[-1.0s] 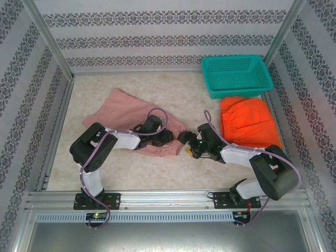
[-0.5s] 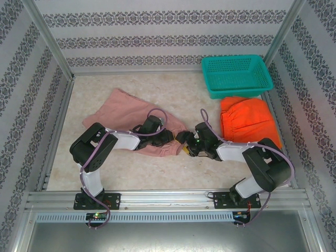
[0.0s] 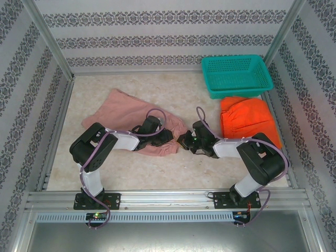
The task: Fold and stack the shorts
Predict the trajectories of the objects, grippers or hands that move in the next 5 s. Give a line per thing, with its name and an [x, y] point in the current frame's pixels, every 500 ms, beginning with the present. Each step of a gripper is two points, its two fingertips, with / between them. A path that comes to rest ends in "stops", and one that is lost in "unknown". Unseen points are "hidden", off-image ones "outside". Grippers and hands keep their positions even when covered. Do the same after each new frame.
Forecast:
pink shorts: [134, 123] [165, 123] [178, 122] [178, 121] [171, 118] [170, 119] [168, 119] [167, 119] [165, 121] [162, 124] [161, 124]
robot's left gripper: [170, 138]/[172, 137] [137, 114]/[149, 108] [130, 126]/[144, 120] [137, 131]/[145, 127] [142, 135]/[144, 135] [145, 134]/[147, 133] [127, 124]/[138, 117] [145, 109]/[155, 99] [149, 124]/[158, 115] [146, 110]/[157, 102] [147, 123]/[158, 115]
robot's right gripper: [177, 141]/[177, 141] [204, 128]/[204, 128] [224, 115]/[225, 115] [206, 103]/[206, 103] [185, 96]/[185, 96] [152, 100]/[161, 103] [153, 88]/[165, 95] [165, 121]/[175, 130] [166, 131]/[175, 140] [180, 109]/[193, 116] [178, 123]/[190, 129]

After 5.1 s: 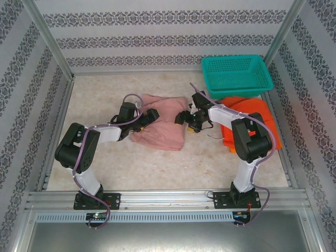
pink shorts: [161, 123] [165, 122] [190, 122] [232, 116] [243, 113] [246, 122] [247, 125] stops
robot's left gripper: [147, 123]/[158, 115] [147, 123]/[157, 115] [143, 121]/[153, 114] [141, 126]/[152, 119] [141, 125]/[151, 117] [141, 127]/[151, 119] [139, 126]/[149, 118] [135, 127]/[146, 119] [100, 117]/[119, 114] [92, 126]/[110, 123] [95, 119]/[113, 117]
robot's right gripper: [176, 124]/[187, 129] [176, 126]/[177, 126] [204, 118]/[204, 118] [238, 106]/[239, 106] [259, 102]/[260, 102] [275, 114]/[282, 115] [228, 92]/[241, 103] [210, 103]/[219, 116] [213, 102]/[229, 105] [212, 118]/[229, 116] [216, 114]/[234, 113]

